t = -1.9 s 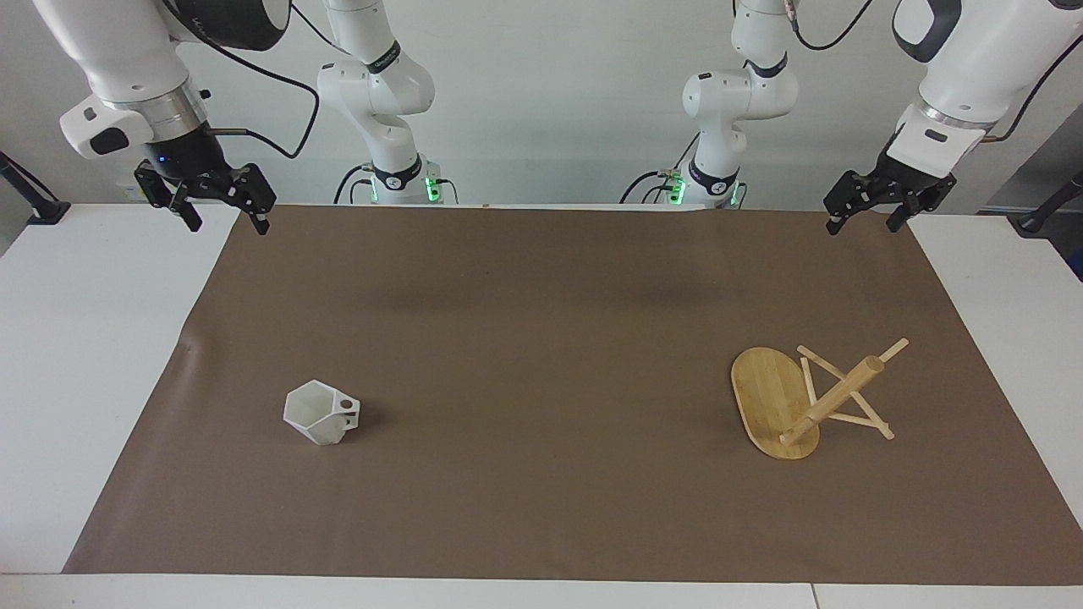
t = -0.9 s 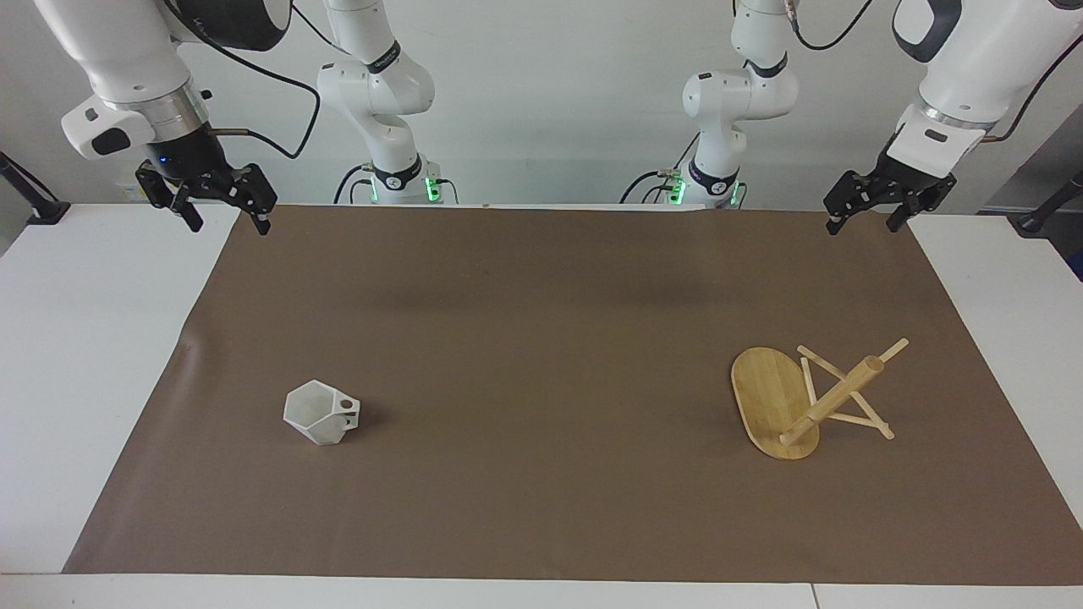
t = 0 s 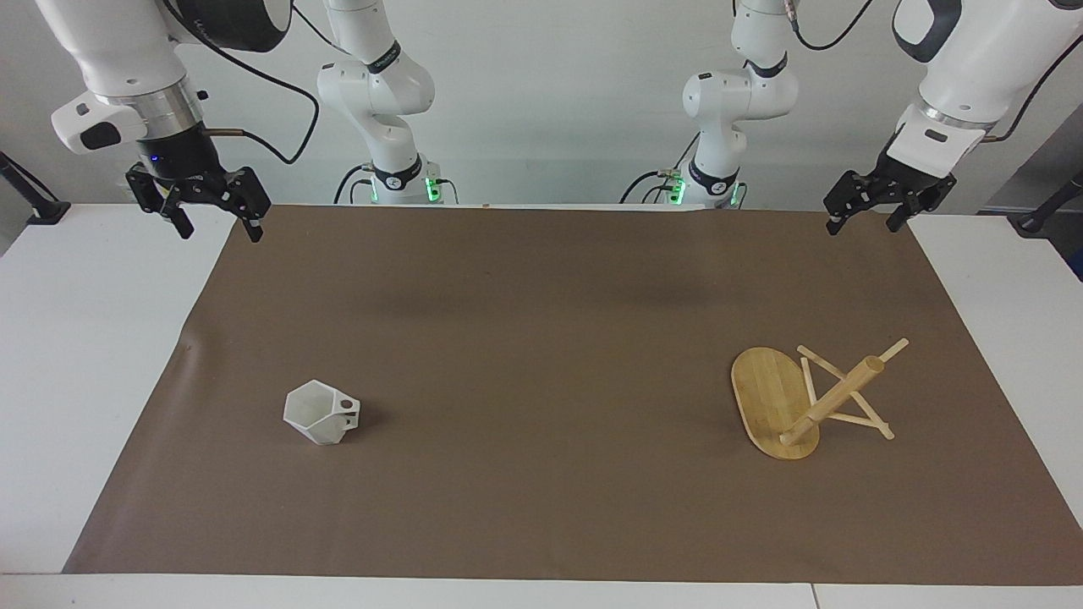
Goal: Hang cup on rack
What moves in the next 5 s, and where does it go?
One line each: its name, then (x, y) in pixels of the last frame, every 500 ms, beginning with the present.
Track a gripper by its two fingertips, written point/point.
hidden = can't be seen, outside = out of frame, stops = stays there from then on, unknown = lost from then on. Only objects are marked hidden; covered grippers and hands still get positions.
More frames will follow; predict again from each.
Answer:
robot's right gripper: (190, 234)/(255, 237) (183, 247)/(248, 250) (186, 273)/(250, 277) (213, 305)/(273, 308) (229, 355)/(286, 358) (235, 387)/(291, 389) (242, 403)/(296, 406) (253, 414)/(305, 419) (258, 415)/(310, 419) (271, 420)/(306, 422) (283, 422)/(299, 423)

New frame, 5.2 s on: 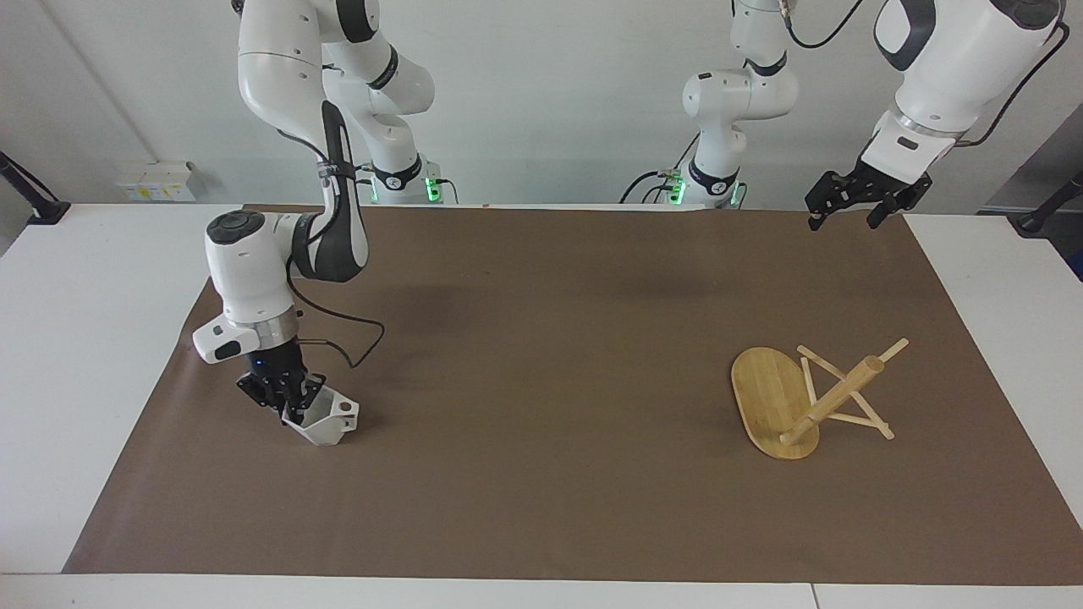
white hexagonal cup: (320, 414) (322, 416) (325, 412) (337, 384) (330, 346) (314, 304) (322, 274) (385, 258) (461, 243) (524, 233) (574, 232)
robot's left gripper: (816, 225)/(870, 222) (815, 224)/(870, 222) (817, 225)/(872, 221) (816, 225)/(870, 221) (800, 225)/(848, 217) (769, 217)/(802, 198) (732, 222)/(741, 190) (703, 230)/(700, 194) (670, 246)/(663, 202) (646, 263)/(639, 216) (646, 258)/(636, 207)
robot's right gripper: (287, 423)/(300, 424) (293, 421)/(296, 421) (295, 418)/(298, 418) (309, 391)/(313, 391) (299, 354)/(302, 354) (282, 309)/(286, 309) (280, 273)/(284, 273) (354, 265)/(357, 265) (440, 254)/(443, 253) (494, 242)/(497, 241) (544, 251)/(547, 250)

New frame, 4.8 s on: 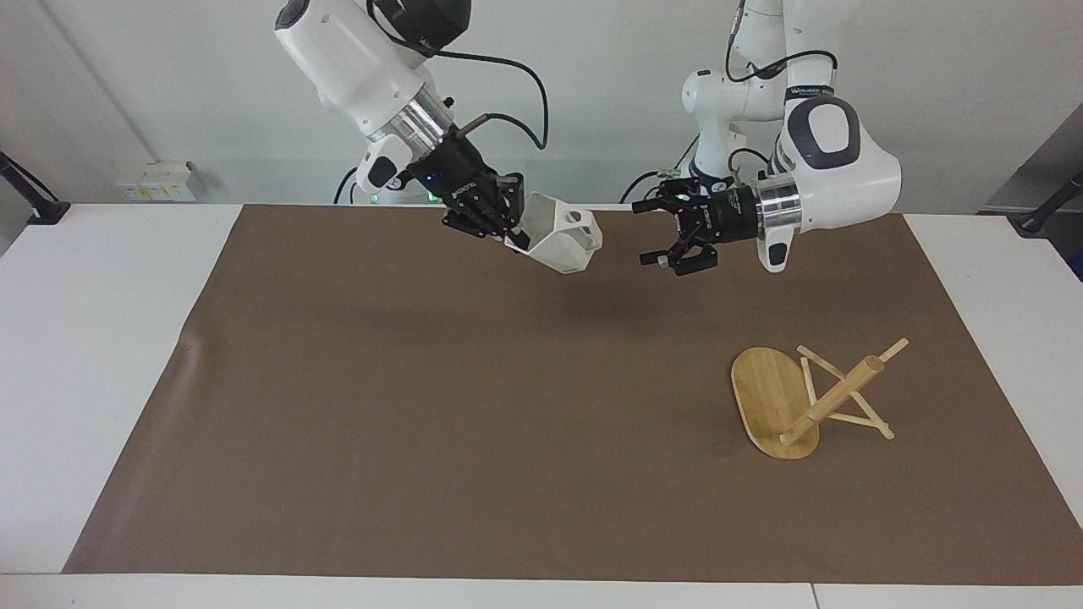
white hexagonal cup: (555, 233) (594, 230) (621, 225) (637, 222) (638, 221) (643, 217) (651, 218) (665, 230) (671, 270) (686, 312) (701, 343)
robot's left gripper: (643, 259)/(635, 210) (655, 273)/(640, 222) (660, 277)/(644, 226) (650, 265)/(637, 214) (649, 260)/(641, 212) (653, 254)/(647, 216) (661, 255)/(655, 217) (673, 263)/(666, 225) (696, 293)/(683, 255) (708, 330)/(685, 293) (729, 349)/(699, 318)
robot's right gripper: (522, 248)/(525, 247) (561, 246)/(564, 244) (591, 238)/(594, 237) (607, 238)/(610, 236) (606, 239)/(609, 237) (610, 234)/(613, 233) (600, 240)/(617, 232) (577, 244)/(623, 223) (559, 255)/(605, 235) (484, 287)/(535, 263) (390, 309)/(445, 287)

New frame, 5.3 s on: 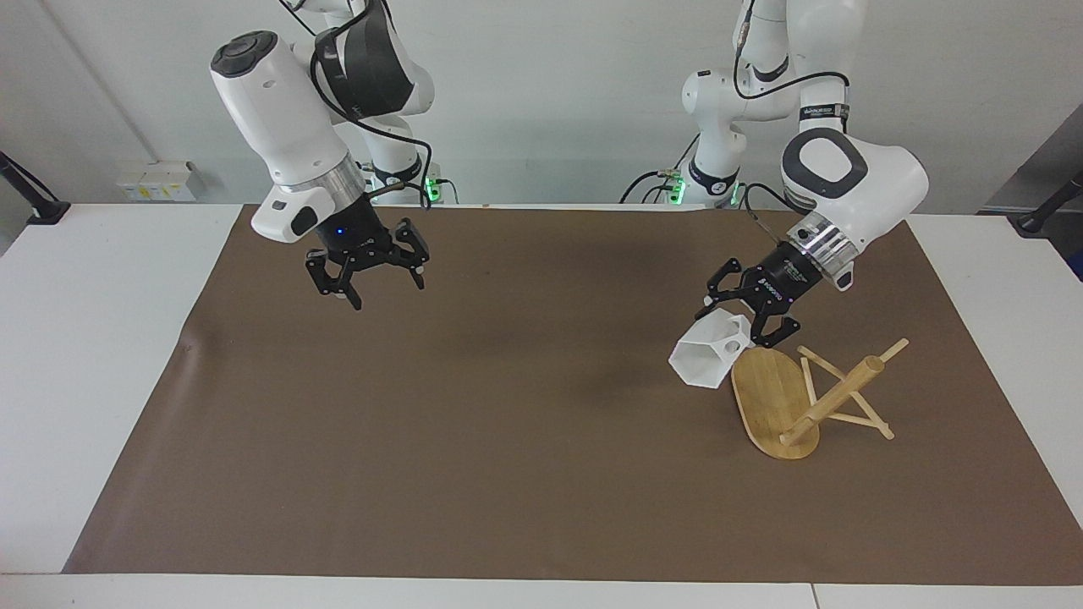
white hexagonal cup: (709, 348) (733, 338) (760, 350) (777, 355) (792, 360) (792, 362) (805, 391) stops
robot's left gripper: (729, 350)/(700, 320) (749, 339)/(718, 311) (773, 348)/(738, 324) (786, 351)/(750, 331) (796, 353)/(760, 336) (798, 353)/(762, 339) (803, 351)/(754, 332) (812, 346)/(762, 326) (791, 333)/(742, 304) (828, 315)/(783, 281) (849, 304)/(834, 270)
robot's right gripper: (362, 306)/(420, 287) (305, 288)/(367, 275) (266, 264)/(328, 255) (240, 248)/(302, 242) (221, 240)/(282, 240) (212, 239)/(273, 240) stops

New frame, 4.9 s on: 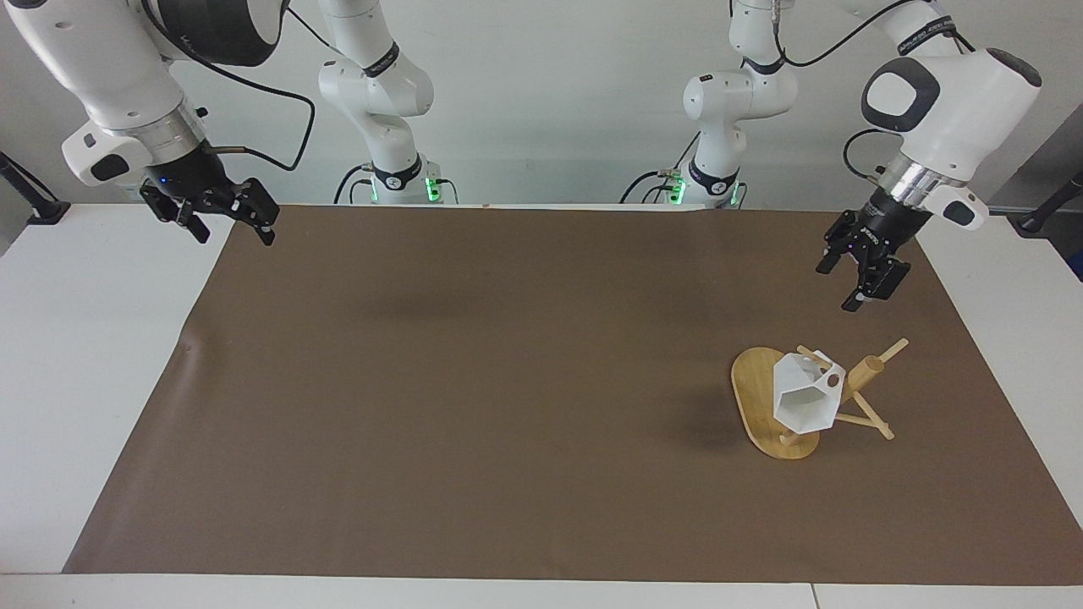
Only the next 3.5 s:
robot's left gripper: (848, 307)/(824, 272) (840, 289)/(860, 265) (847, 266)/(894, 259) (841, 261)/(892, 257) (826, 236)/(883, 237) (819, 232)/(877, 234) (820, 231)/(878, 232) (811, 234)/(869, 236)

